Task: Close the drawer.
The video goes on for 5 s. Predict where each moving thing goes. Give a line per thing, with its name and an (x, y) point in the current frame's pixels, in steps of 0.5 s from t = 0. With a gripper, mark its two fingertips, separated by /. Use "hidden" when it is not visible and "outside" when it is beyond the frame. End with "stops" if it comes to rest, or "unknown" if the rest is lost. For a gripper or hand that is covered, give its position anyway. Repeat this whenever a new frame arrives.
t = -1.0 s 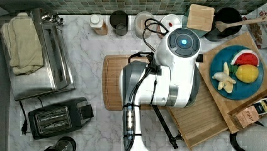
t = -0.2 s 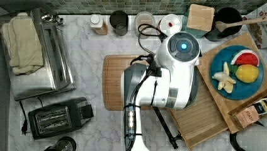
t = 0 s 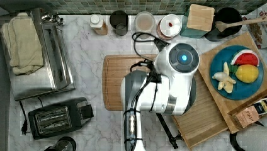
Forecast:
wooden drawer with black handle: (191, 106) (191, 106) (191, 106) (191, 106) (191, 106) (191, 106) (191, 106) (191, 106) (191, 106) (193, 105) (198, 103)
small green bowl: hidden (185, 96) (185, 96) (185, 96) (185, 96) (185, 96) (185, 96) (185, 96) (185, 96) (187, 94) (193, 92)
gripper: (157, 72)/(154, 71) (150, 88)/(146, 87) (141, 98)/(137, 99) (140, 109)/(137, 110) (143, 118)/(140, 119) (145, 116)/(142, 118) (153, 114)/(150, 116) (154, 117)/(152, 118) (153, 123)/(150, 125) (160, 125)/(157, 126) (166, 123)/(164, 125)

